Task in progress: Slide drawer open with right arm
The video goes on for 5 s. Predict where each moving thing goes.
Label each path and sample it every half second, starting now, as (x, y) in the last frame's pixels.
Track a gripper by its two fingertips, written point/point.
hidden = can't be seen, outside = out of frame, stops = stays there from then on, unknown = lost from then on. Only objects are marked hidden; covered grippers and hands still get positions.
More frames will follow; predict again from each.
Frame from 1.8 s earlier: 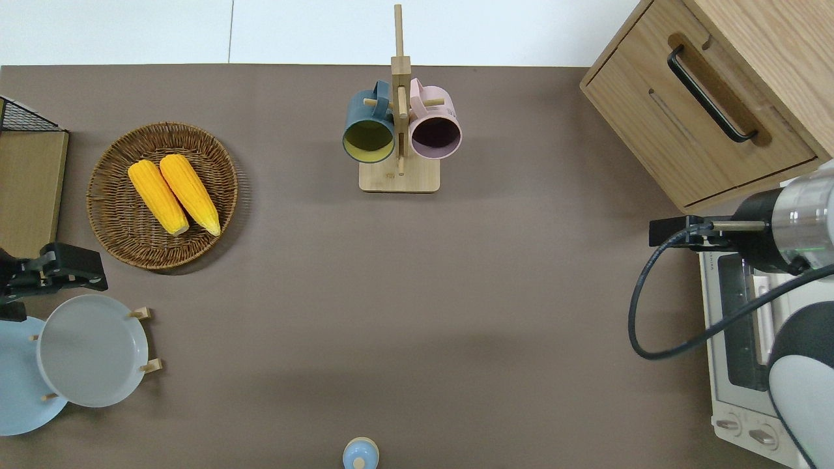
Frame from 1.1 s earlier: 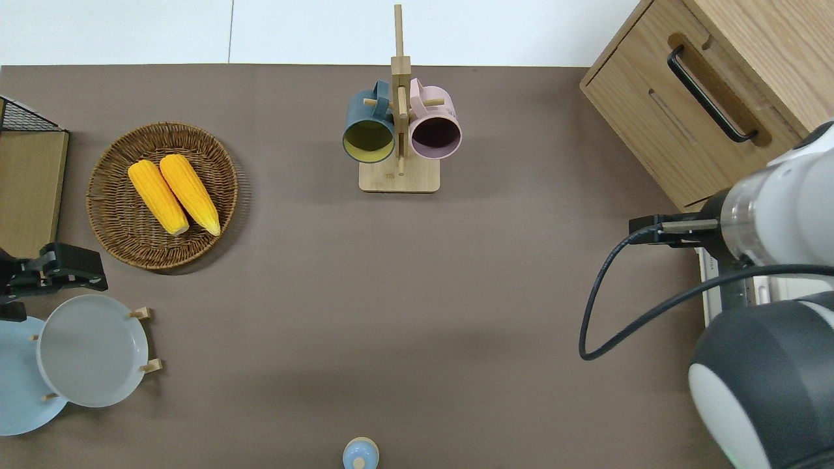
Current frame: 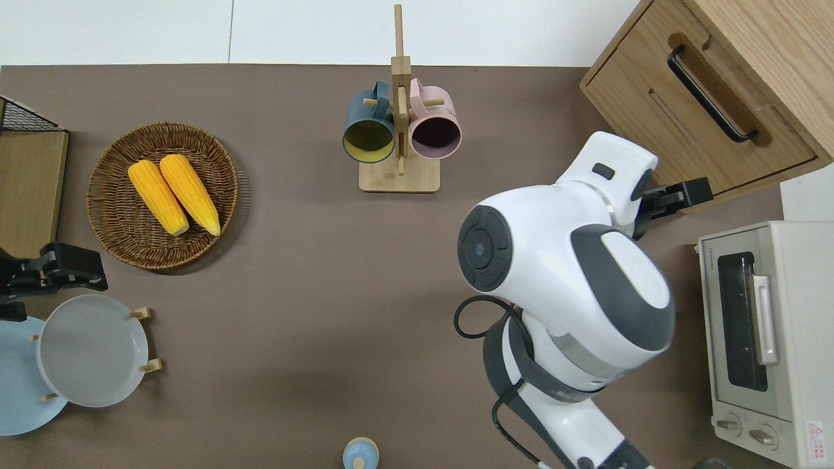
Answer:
wooden drawer with black handle: (794, 43) (794, 43) (794, 43) (794, 43) (794, 43) (794, 43) (794, 43) (794, 43) (779, 53) (740, 80) (711, 101)
small green carton: hidden hidden hidden hidden hidden hidden hidden hidden (744, 96) (707, 122) (681, 142)
robot's right gripper: (699, 190)/(633, 209) (684, 160)/(633, 182) (700, 125)/(654, 153) (715, 94)/(673, 128) (722, 80)/(683, 115) (729, 69)/(695, 103) (729, 68)/(710, 88) (717, 77)/(709, 85) (701, 89)/(693, 97) (660, 119)/(652, 126) (629, 143)/(621, 149)

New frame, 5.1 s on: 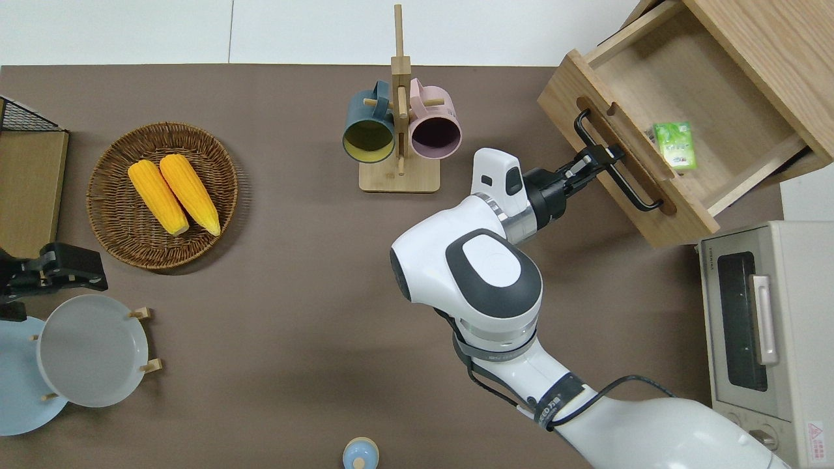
wooden drawer with black handle: (704, 107) (670, 131) (658, 140) stops
small green carton: (674, 147) (642, 172) (631, 181) stops
robot's right gripper: (622, 148)/(615, 155) (586, 176)/(579, 182) (571, 188)/(565, 194) (571, 188)/(565, 195) (577, 182)/(550, 209) (554, 196)/(528, 224) (552, 208)/(522, 235) (584, 216)/(534, 242) (639, 258)/(565, 273) (716, 259)/(636, 263) (746, 258)/(672, 258)

